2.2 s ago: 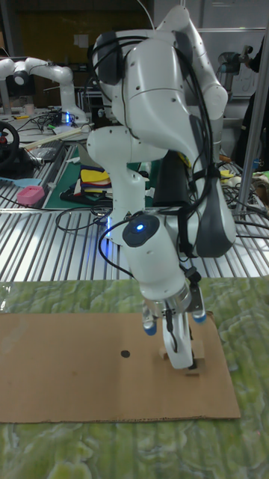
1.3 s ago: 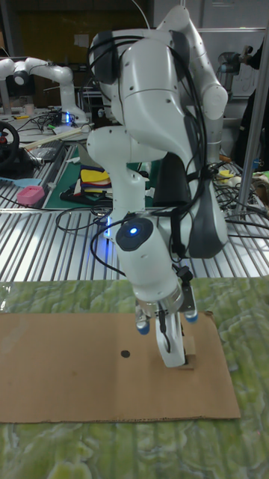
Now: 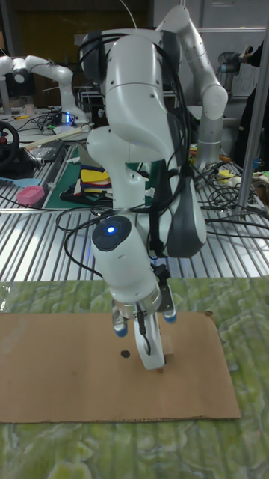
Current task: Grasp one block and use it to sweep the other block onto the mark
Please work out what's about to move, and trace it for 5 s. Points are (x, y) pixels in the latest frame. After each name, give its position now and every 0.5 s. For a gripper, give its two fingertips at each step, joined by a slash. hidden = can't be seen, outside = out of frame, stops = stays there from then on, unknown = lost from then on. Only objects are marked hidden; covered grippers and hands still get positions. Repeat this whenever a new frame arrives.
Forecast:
large wooden block: (161, 353) (173, 353) (176, 355) (164, 356) (158, 354) (153, 353) (148, 353) (143, 353) (141, 353) (143, 355) (145, 356)
small wooden cube: hidden hidden (146, 354) (145, 354) (141, 354) (136, 354) (134, 354) (132, 354) (130, 354) (129, 354) (127, 354)
white robot gripper: (162, 363)/(160, 343) (174, 364)/(171, 344) (177, 365)/(174, 345) (165, 366)/(162, 347) (159, 365)/(157, 345) (154, 363)/(152, 344) (149, 363)/(147, 344) (144, 363)/(142, 344) (142, 363)/(140, 344) (144, 365)/(142, 345) (146, 366)/(144, 347)

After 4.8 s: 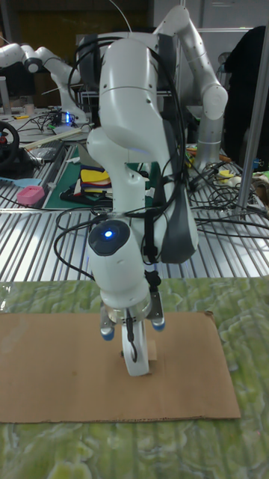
large wooden block: (144, 357) (146, 355) (147, 350) (146, 340) (143, 336) (137, 335) (125, 335) (117, 342) (110, 350) (102, 357) (95, 365)
white robot gripper: (145, 367)/(142, 348) (147, 365)/(145, 346) (150, 360)/(145, 341) (152, 348)/(142, 332) (150, 344)/(137, 328) (145, 342)/(130, 328) (135, 340)/(116, 328) (129, 347)/(107, 338) (124, 353)/(97, 347) (118, 359)/(87, 356) (112, 366)/(77, 365)

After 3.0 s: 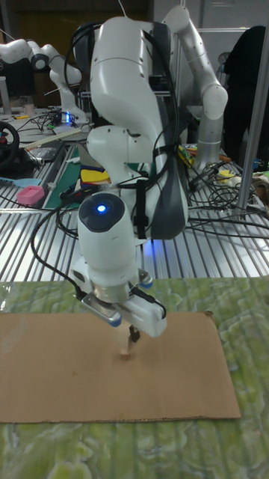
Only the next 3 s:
large wooden block: (125, 335) (117, 342) (110, 350) (102, 357) (95, 365) (87, 372) (80, 379)
white robot gripper: (135, 340)/(116, 328) (129, 347)/(107, 338) (124, 353)/(97, 347) (118, 359)/(87, 356) (112, 366)/(77, 365) (107, 372)/(67, 374) (101, 379)/(58, 384)

